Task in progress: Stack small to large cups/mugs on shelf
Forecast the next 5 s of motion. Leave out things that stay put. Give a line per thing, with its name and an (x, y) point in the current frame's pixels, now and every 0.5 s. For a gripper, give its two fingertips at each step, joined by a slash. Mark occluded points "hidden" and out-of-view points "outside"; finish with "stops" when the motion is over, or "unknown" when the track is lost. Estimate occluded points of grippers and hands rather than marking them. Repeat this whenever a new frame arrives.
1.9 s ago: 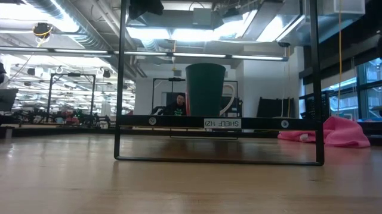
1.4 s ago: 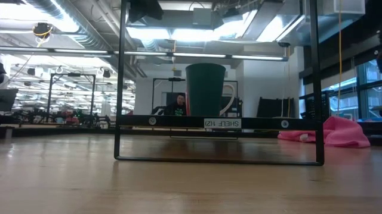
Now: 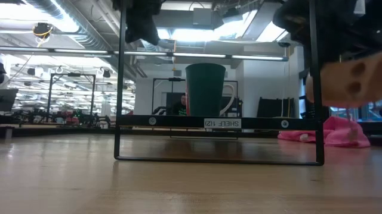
wooden cup with two-hole handle: (346, 81) (327, 77) (311, 73) (297, 69) (293, 70) (320, 91) (326, 105) (333, 118) (340, 132) stops
robot's left gripper: (157, 44)/(158, 41) (152, 55)/(153, 52) (151, 56)/(152, 53) stops
robot's right gripper: (314, 84)/(315, 84) (286, 70)/(287, 71) (274, 65)/(274, 67) (264, 52)/(265, 54) (259, 44)/(259, 45) (294, 81)/(294, 82) (310, 103)/(310, 104) (310, 118)/(309, 119) (313, 113)/(313, 118) (315, 100)/(318, 103) (328, 129)/(334, 130)

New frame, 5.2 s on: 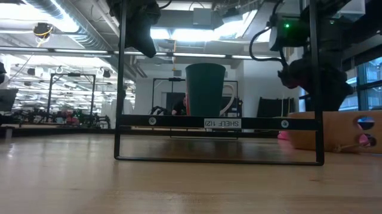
wooden cup with two-hole handle: (340, 132) (332, 123) (324, 78) (284, 59) (260, 52) (241, 65) (236, 78) (236, 90) (231, 90) (226, 79) (229, 84)
robot's left gripper: (152, 57)/(154, 55) (152, 58)/(154, 55) (152, 58)/(154, 55) (152, 58)/(154, 56) (147, 40)/(149, 37) (133, 43)/(134, 39) (126, 40)/(127, 36) stops
robot's right gripper: (319, 128)/(324, 130) (311, 128)/(312, 128) (301, 92)/(302, 92) (267, 71)/(267, 71) (239, 64)/(240, 65) (217, 76)/(218, 77) (213, 89)/(214, 90) (214, 89)/(215, 91) (209, 88)/(211, 90) (210, 70)/(211, 72) (210, 72)/(212, 75)

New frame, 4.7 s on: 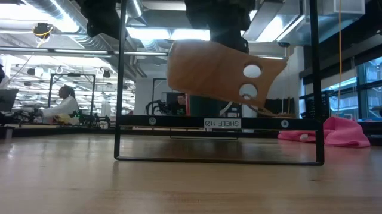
wooden cup with two-hole handle: (224, 73) (233, 92) stops
robot's left gripper: (125, 41)/(126, 38) (125, 41)/(126, 38) (125, 41)/(126, 38) (127, 40)/(127, 37) outside outside outside outside outside outside (96, 9)/(95, 3)
robot's right gripper: (208, 69)/(209, 72) (215, 79)/(217, 83) (205, 59)/(208, 64) (217, 31)/(222, 34) outside outside outside outside outside outside/(293, 1) (306, 11)/(304, 18)

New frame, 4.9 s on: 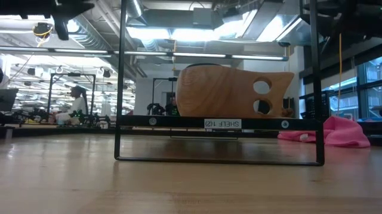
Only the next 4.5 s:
robot's left gripper: (95, 3)/outside (97, 28)/(97, 24) (100, 44)/(100, 41) (105, 64)/(105, 61) stops
robot's right gripper: (304, 10)/(301, 17) (302, 27)/(300, 34) (300, 30)/(299, 36) (294, 54)/(293, 58) stops

